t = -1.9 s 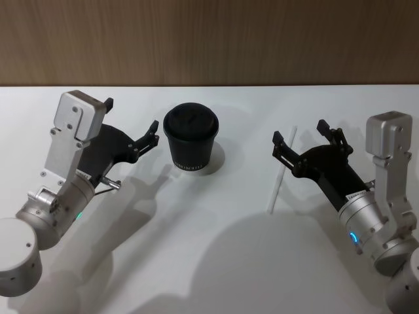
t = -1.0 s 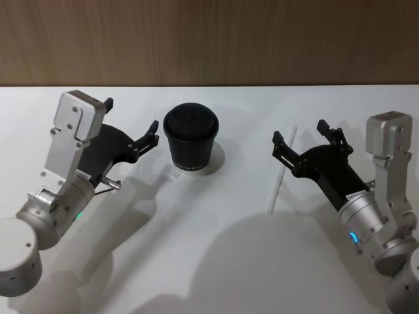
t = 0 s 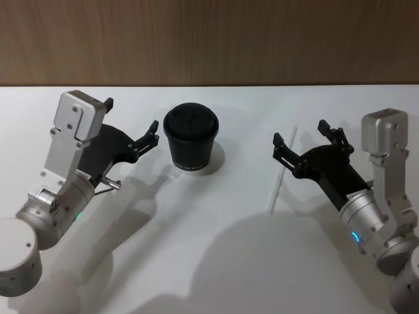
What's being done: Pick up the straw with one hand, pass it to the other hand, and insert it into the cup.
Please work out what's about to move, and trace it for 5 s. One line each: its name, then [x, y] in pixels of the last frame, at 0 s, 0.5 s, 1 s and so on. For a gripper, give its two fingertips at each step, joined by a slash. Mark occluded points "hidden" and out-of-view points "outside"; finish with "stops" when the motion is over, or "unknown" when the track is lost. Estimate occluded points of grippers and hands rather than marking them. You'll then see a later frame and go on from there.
white straw: [282, 170] [282, 170] [282, 170] [282, 170] [282, 170] [282, 170] [282, 170] [282, 170] [269, 167] [262, 162] [272, 137]
robot's right gripper: [277, 134]/[322, 121] [277, 150]/[321, 136] [273, 163]/[317, 149] [274, 170]/[316, 157] [269, 177]/[309, 164] [266, 184]/[306, 170] [262, 188]/[302, 173] [267, 186]/[293, 177] [275, 187]/[283, 184] [277, 188]/[279, 187] [290, 163]/[291, 163]

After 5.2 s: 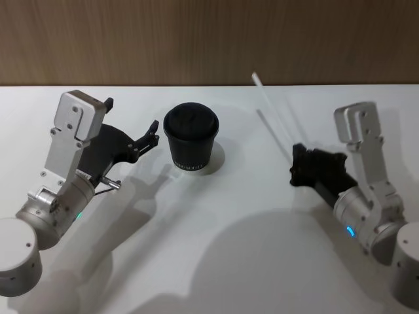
white straw: [279, 116] [285, 64] [283, 24] [265, 7] [230, 0] [203, 1] [196, 1] stops
robot's left gripper: [111, 100]/[155, 123] [111, 100]/[155, 123] [111, 100]/[155, 123] [111, 100]/[155, 123] [111, 100]/[155, 123] [111, 100]/[155, 123] [110, 98]/[154, 121] [110, 74]/[156, 96] [114, 39]/[158, 61] [128, 3]/[168, 25] outside/[176, 4]
robot's right gripper: [297, 145]/[298, 145] [307, 97]/[309, 97] [307, 57]/[308, 56] [292, 30]/[293, 29] [251, 25]/[253, 24] [225, 29]/[226, 28] [221, 30]/[222, 29] stops

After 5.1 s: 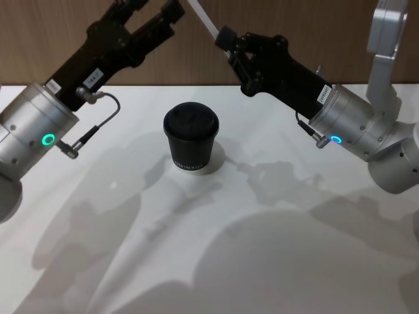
white straw: [192, 1] [192, 1] [192, 1] [192, 1] [192, 1] [192, 1] [192, 1] [190, 1] [187, 2] [182, 16] [172, 32]
robot's left gripper: outside/[178, 2] outside outside outside outside outside outside outside outside outside outside
robot's right gripper: [220, 31]/[221, 29] [220, 31]/[221, 30] [220, 31]/[221, 30] [220, 31]/[221, 30] [220, 31]/[221, 30] [220, 31]/[221, 30] [220, 31]/[221, 30] [218, 31]/[221, 28] [208, 37]/[225, 18] [202, 46]/[232, 11] [202, 47]/[232, 11]

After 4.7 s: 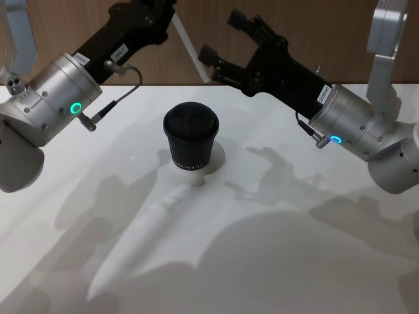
white straw: [179, 25] [167, 37] [161, 48] [163, 48] [164, 49] [168, 52] [168, 53] [167, 55] [168, 59] [169, 67] [171, 88]
robot's left gripper: outside [166, 5]/[168, 6] [163, 20]/[165, 20] [162, 24]/[164, 24] [169, 26]/[171, 27] [173, 30]/[175, 31] [174, 32]/[176, 33] [174, 34]/[176, 35] [172, 35]/[174, 36] [175, 43]/[176, 44] [173, 47]/[183, 53]

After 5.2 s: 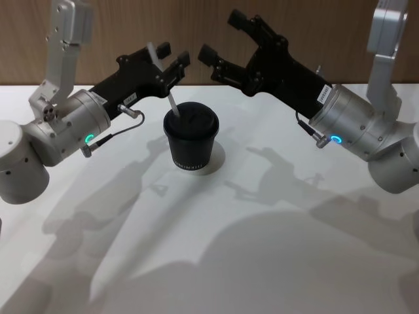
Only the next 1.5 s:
robot's left gripper: [169, 47]/[186, 55] [155, 51]/[189, 67] [146, 63]/[183, 80] [140, 70]/[179, 87]
robot's right gripper: [202, 46]/[232, 11] [196, 51]/[225, 12] [190, 59]/[217, 14] [202, 68]/[230, 23]

